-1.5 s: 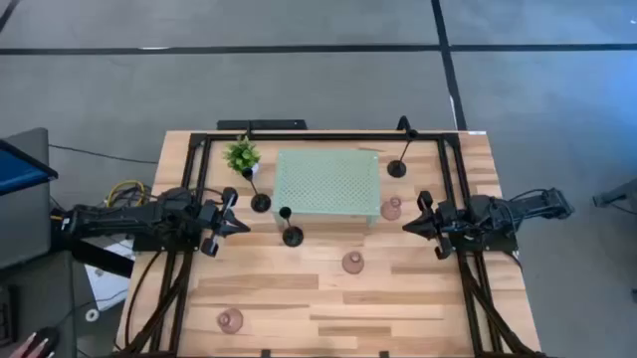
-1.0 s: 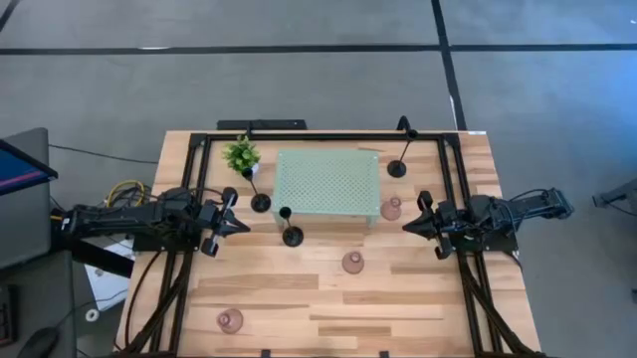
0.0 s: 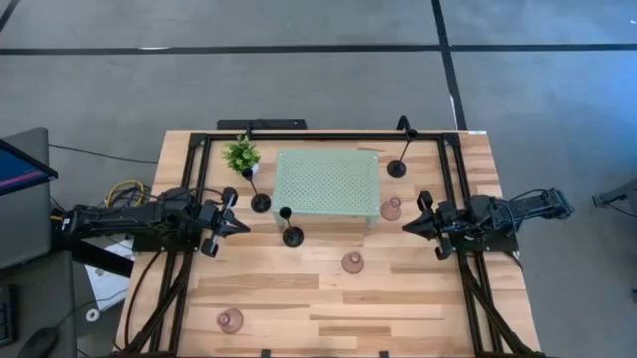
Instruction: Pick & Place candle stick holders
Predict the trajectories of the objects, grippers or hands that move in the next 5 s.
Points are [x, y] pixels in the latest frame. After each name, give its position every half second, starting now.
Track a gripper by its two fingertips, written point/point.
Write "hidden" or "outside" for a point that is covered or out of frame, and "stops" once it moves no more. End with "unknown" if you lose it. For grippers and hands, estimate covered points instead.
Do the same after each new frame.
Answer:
robot's left gripper: [251, 231]/[251, 231] [251, 230]/[251, 231] [251, 231]/[251, 231] [251, 230]/[251, 231] [251, 230]/[251, 231] [251, 230]/[251, 231] [250, 229]/[250, 230] [250, 229]/[250, 230] [250, 229]/[250, 230] [251, 206]/[251, 206] [248, 191]/[248, 191]

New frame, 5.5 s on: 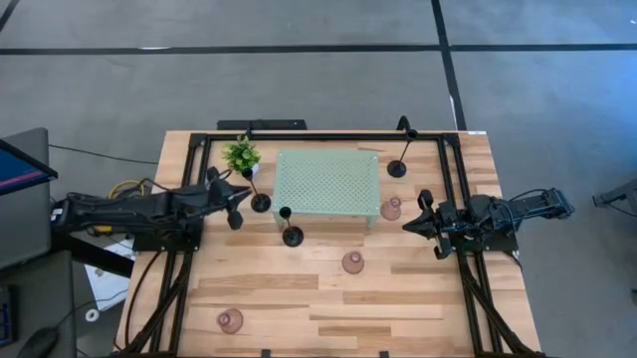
black metal candlestick holder: [256, 192] [256, 192] [256, 192] [257, 187] [257, 170] [275, 157] [306, 145] [325, 140] [326, 143] [327, 146] [327, 149]
robot's left gripper: [252, 187]/[253, 191] [254, 181]/[259, 190] [259, 184]/[261, 188] [260, 184]/[261, 185] [255, 165]/[256, 165] [286, 148]/[286, 149] [327, 133]/[327, 134] [334, 131]/[334, 132] [332, 138]/[332, 138] stops

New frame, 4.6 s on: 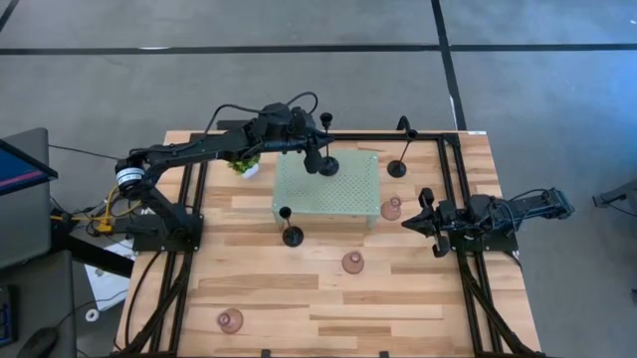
robot's left gripper: [332, 137]/[333, 139] [331, 134]/[333, 140] [325, 124]/[329, 135] [302, 116]/[307, 126] [285, 135]/[287, 141] [253, 159]/[253, 160] [257, 192]/[257, 193] [262, 197]/[262, 197] [265, 193]/[265, 194] stops
robot's right gripper: [403, 223]/[403, 223] [403, 223]/[403, 223] [403, 223]/[403, 223] [403, 223]/[403, 223] [403, 223]/[403, 223] [403, 223]/[403, 223] [402, 219]/[402, 219] [406, 190]/[406, 190] [401, 186]/[401, 186] [403, 175]/[403, 175] [403, 175]/[405, 174]

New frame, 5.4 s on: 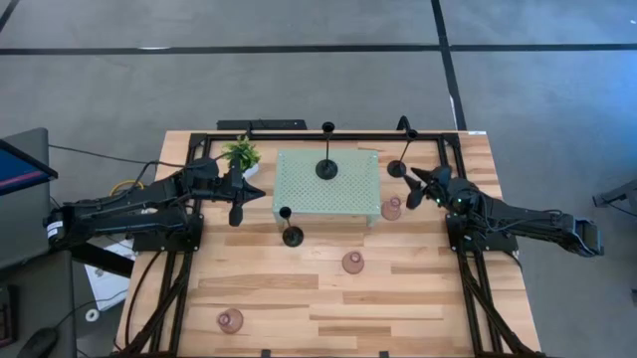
black metal candlestick holder: [402, 155] [402, 155] [402, 155] [402, 155] [402, 155] [401, 151] [400, 143] [398, 136] [373, 147] [361, 153] [359, 155]
robot's right gripper: [404, 174]/[411, 168] [407, 164]/[416, 158] [404, 161]/[415, 155] [401, 156]/[412, 151] [397, 147]/[408, 143] [399, 144]/[402, 143] [400, 140]/[401, 140] [399, 121]/[399, 121] [365, 138]/[365, 138] [354, 144]/[354, 144] [353, 146]/[353, 146]

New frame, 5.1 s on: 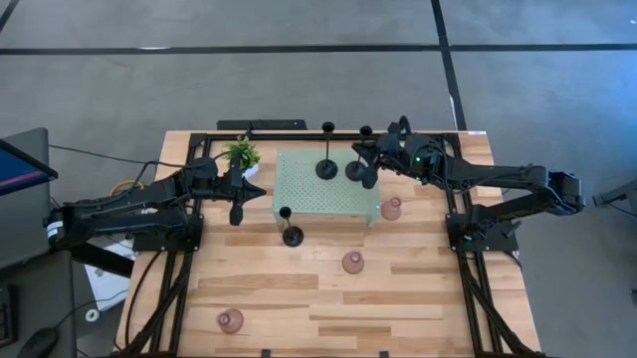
robot's right gripper: [352, 146]/[353, 145] [355, 144]/[361, 135] [373, 145]/[382, 131] [388, 152]/[396, 140] [401, 188]/[402, 186] [397, 209]/[397, 209] [401, 218]/[401, 217] [406, 224]/[406, 224] [405, 225]/[408, 221] [397, 215]/[408, 206] [388, 210]/[401, 201]

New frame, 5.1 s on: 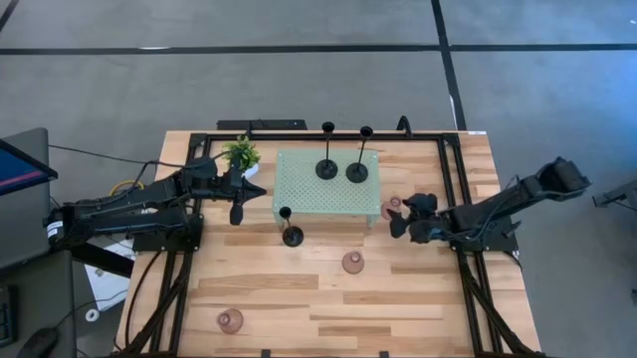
pink glass candle holder: [391, 209] [392, 208] [393, 208] [404, 198] [402, 189] [376, 189] [354, 192] [343, 192] [332, 193] stops
robot's right gripper: [387, 209]/[400, 201] [383, 205]/[395, 196] [386, 201]/[392, 198] [395, 196]/[400, 192] [404, 175]/[410, 170] [368, 188]/[371, 181] [344, 189]/[346, 182] [326, 192]/[328, 185] [319, 193]/[321, 186] stops

